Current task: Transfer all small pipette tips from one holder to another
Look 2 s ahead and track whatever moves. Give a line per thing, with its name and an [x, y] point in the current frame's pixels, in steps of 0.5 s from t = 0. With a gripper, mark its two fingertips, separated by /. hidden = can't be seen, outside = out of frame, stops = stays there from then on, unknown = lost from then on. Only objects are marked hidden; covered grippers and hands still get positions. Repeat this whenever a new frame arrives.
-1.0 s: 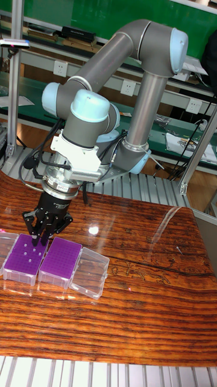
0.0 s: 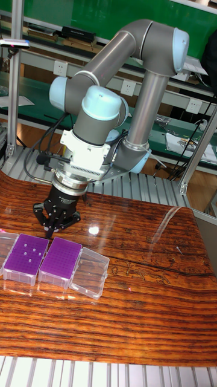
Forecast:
small clear pipette tip: [48, 239] [57, 243] [69, 246] [74, 249] [77, 252]
black two-finger gripper: [47, 238]/[49, 238] [56, 241]/[59, 241] [68, 245]/[71, 245] [73, 248]/[75, 248] [76, 251]/[79, 252]

